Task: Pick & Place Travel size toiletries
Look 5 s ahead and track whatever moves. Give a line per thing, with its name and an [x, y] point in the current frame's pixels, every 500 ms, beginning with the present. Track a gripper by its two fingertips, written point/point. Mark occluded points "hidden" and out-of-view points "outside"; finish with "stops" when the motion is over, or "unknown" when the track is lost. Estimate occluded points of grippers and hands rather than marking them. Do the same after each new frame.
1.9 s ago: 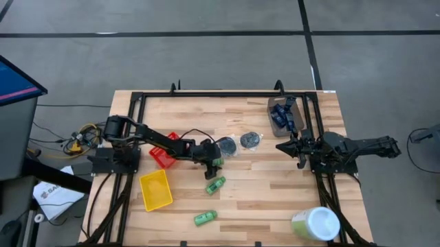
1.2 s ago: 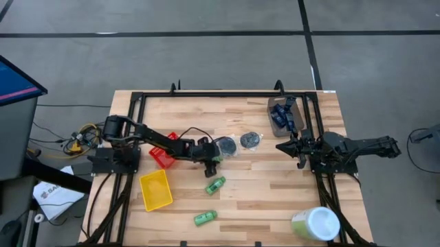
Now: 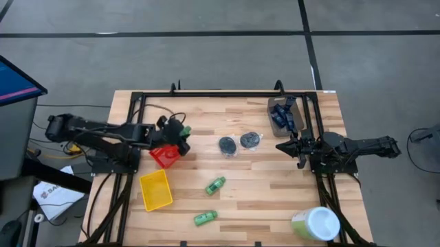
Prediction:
small green bottle: [182, 134] [176, 144] [172, 151] [173, 152] hidden [173, 152] [173, 152] [173, 152] [173, 152] hidden [173, 152]
small green bottle: [215, 185] [215, 185] [215, 185] [215, 185] [215, 185] [215, 185] [215, 185] [215, 183] [213, 169] [189, 145] [174, 140]
robot's left gripper: [185, 129]/[190, 134] [174, 140]/[179, 144] [174, 142]/[182, 149] [199, 141]/[205, 152] [218, 159]/[225, 171] [218, 172]/[226, 183] [216, 176]/[224, 187] [218, 179]/[222, 185] [219, 165]/[223, 171] [191, 133]/[198, 139] [172, 133]/[179, 137]

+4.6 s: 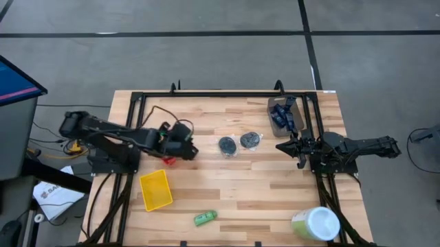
small green bottle: [183, 140] [171, 140] hidden hidden [171, 143] stops
robot's left gripper: [186, 133]/[192, 138] [173, 134]/[179, 138] [172, 136]/[181, 141] [199, 161]/[204, 170] [213, 191]/[215, 204] [215, 210]/[217, 225] [213, 209]/[216, 223] [215, 205]/[218, 218] [215, 209]/[218, 220] [214, 210]/[215, 220] [216, 206]/[218, 214]

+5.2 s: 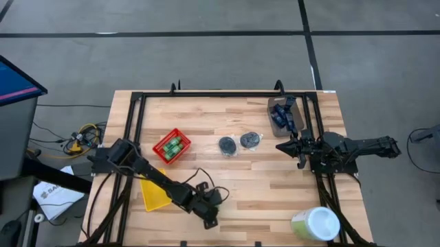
small green bottle: [210, 208] [199, 178] hidden hidden hidden [170, 148] stops
plastic-wrapped dark round soap: [228, 145] [228, 145] [228, 145] [228, 145] [228, 145] [228, 145] [228, 145] [229, 145] [231, 144] [233, 143] [209, 157]
robot's left gripper: [216, 203]/[218, 210] [204, 170]/[208, 177] [176, 135]/[181, 140] [171, 136]/[177, 141] [190, 130]/[199, 139] [214, 139]/[223, 143] [217, 149]/[227, 148] [221, 150]/[230, 148] [225, 149]/[230, 147] [229, 148]/[229, 148] [225, 164]/[225, 164]

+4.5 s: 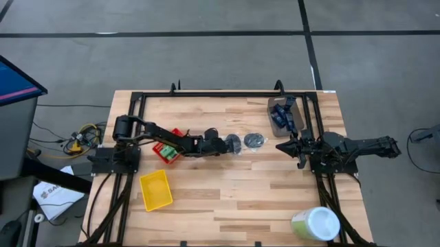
plastic-wrapped dark round soap: [233, 143] [209, 157] [184, 170] [162, 181] [154, 185] [155, 188] stops
robot's left gripper: [229, 148]/[229, 148] [225, 164]/[225, 164] [178, 174]/[178, 174] [156, 182]/[156, 182] [149, 182]/[149, 182] [149, 185]/[151, 186] [162, 183]/[170, 186] [214, 138]/[219, 139] [233, 129]/[241, 129] [241, 136]/[249, 136] [240, 140]/[248, 140]

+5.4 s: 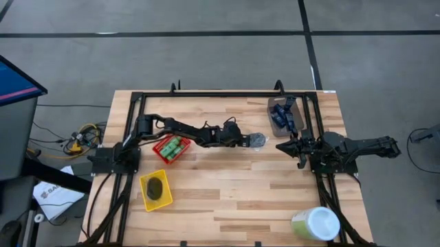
plastic-wrapped dark round soap: [256, 141] [250, 147] [230, 156] [200, 178] [170, 194] [163, 191] [157, 188] stops
robot's left gripper: [243, 141]/[244, 141] [243, 143]/[243, 143] [234, 152]/[234, 152] [199, 175]/[199, 175] [167, 188]/[167, 188] [157, 183]/[157, 183] [154, 178]/[156, 179] [173, 167]/[173, 168] [135, 120]/[135, 120] [118, 129]/[118, 129] [111, 148]/[111, 148]

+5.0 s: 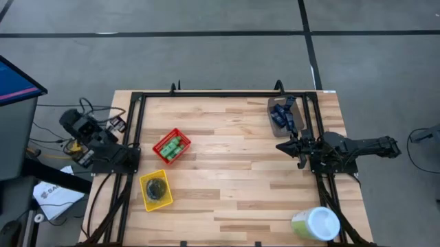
robot's left gripper: [111, 148]/[111, 148] [131, 162]/[131, 163] [139, 167]/[139, 168] [152, 146]/[152, 146] [170, 153]/[170, 153] [175, 158]/[175, 158] [172, 156]/[172, 156] [160, 148]/[160, 148] [170, 157]/[170, 157] stops

